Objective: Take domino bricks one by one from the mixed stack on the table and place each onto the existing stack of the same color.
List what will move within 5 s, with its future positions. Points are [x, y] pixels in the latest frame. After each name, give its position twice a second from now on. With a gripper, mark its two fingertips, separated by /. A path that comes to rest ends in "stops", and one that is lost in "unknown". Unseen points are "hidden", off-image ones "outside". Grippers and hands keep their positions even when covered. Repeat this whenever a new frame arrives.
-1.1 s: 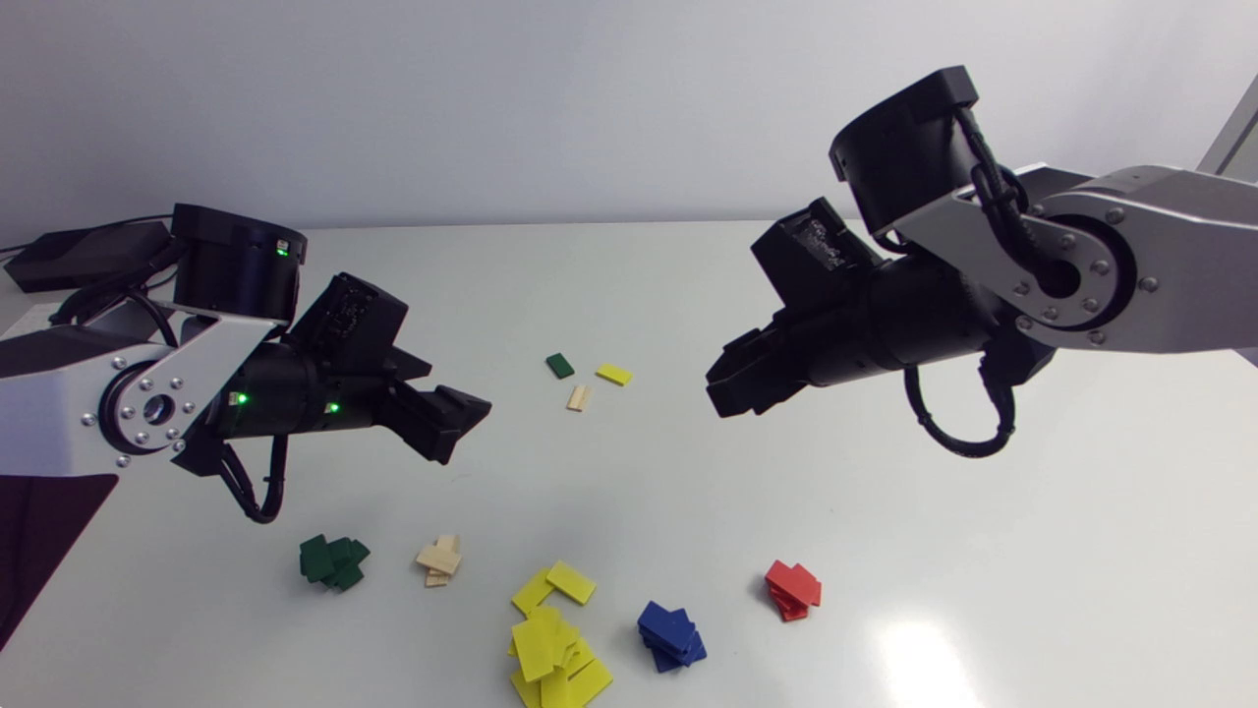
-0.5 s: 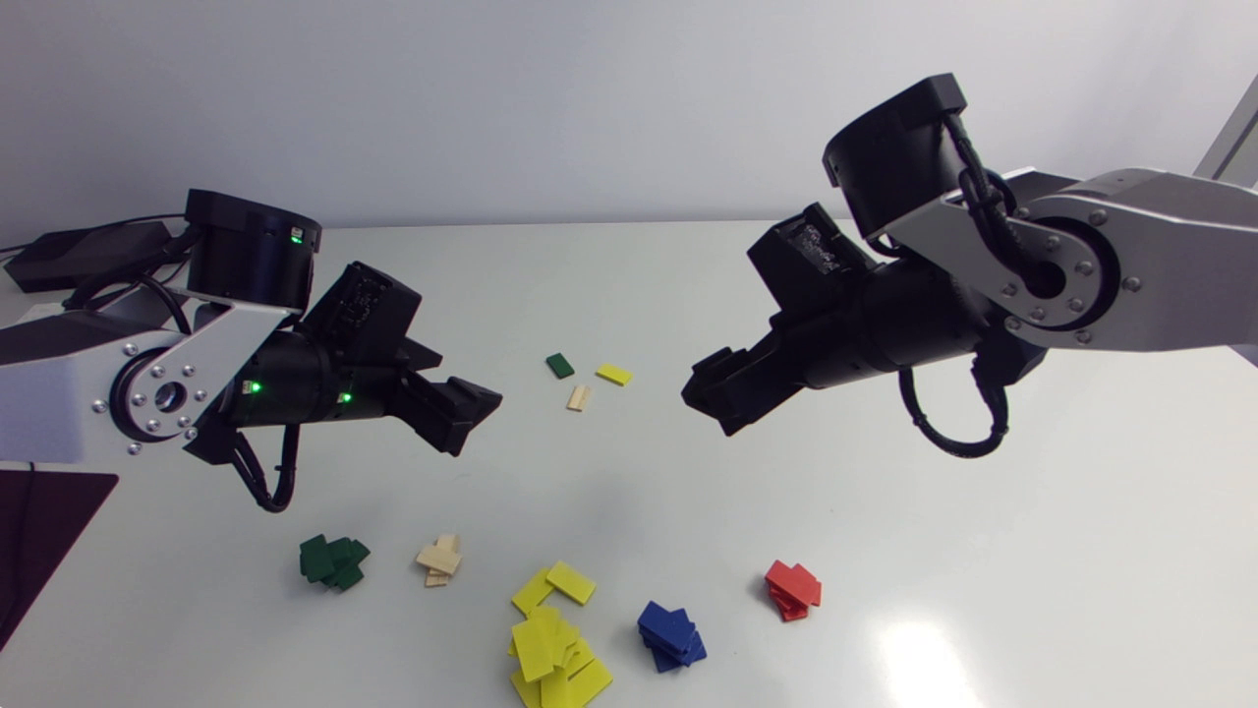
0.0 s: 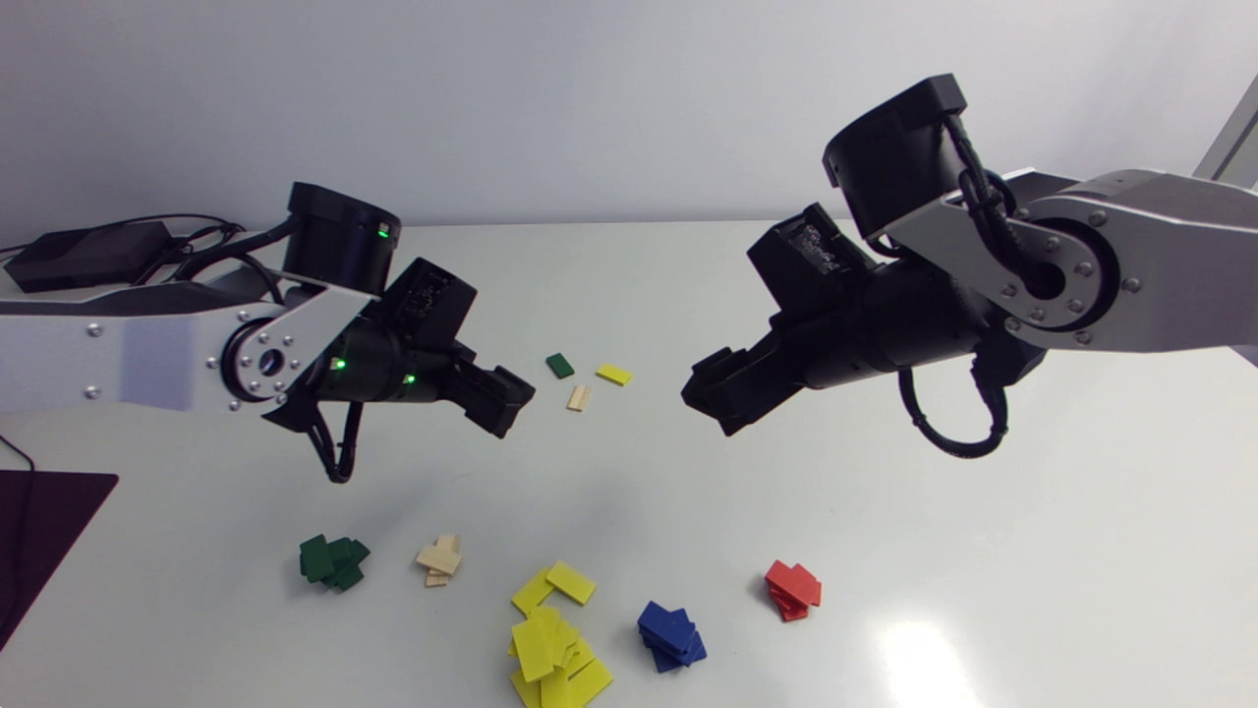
beige domino brick: [578, 397] hidden [578, 397] [578, 397] [578, 397] [578, 397] [566, 407] [517, 399] [484, 472] [450, 545] [448, 549]
robot's left gripper: [473, 362]/[536, 404] [531, 361]/[592, 396] [548, 364]/[606, 391] [556, 391]/[610, 416] [570, 391]/[609, 408] [572, 397]/[595, 407] [565, 406]/[579, 412] [514, 398]/[528, 405] [433, 501]/[446, 511] [436, 538]/[449, 549] [431, 545]/[444, 556]
robot's right gripper: [680, 407]/[750, 364] [680, 412]/[750, 369] [688, 406]/[757, 367] [699, 399]/[767, 363] [713, 401]/[780, 367] [715, 401]/[781, 367] [717, 410]/[782, 375] [720, 412]/[786, 376] [700, 426]/[765, 386] stops

